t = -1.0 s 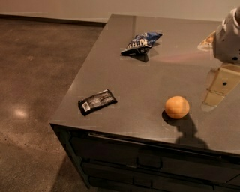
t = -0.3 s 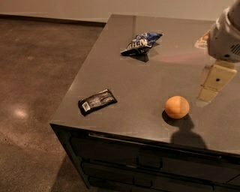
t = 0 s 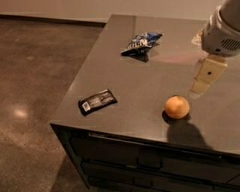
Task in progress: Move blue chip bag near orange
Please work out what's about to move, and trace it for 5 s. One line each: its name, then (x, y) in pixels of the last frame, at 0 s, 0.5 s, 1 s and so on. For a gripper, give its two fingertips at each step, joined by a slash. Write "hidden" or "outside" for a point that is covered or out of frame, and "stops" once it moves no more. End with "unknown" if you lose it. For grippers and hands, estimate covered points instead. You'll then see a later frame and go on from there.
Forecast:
robot gripper: (193, 97)/(193, 42) (181, 86)/(187, 38) (168, 77)/(179, 37) (158, 71)/(170, 35) (147, 64)/(162, 32) (139, 59)/(155, 31) (138, 57)/(152, 30) (137, 55)/(150, 30) (140, 51)/(147, 36) (144, 48)/(146, 40) (145, 47)/(147, 40)

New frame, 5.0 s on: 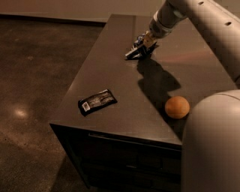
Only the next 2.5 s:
blue chip bag: (143, 46) (149, 53) (154, 62) (159, 68) (163, 72) (165, 74)
robot gripper: (145, 47)/(147, 40) (151, 54)/(153, 46) (157, 63)/(159, 55) (163, 70)/(165, 62) (167, 74)/(168, 65) (169, 76)/(171, 67)

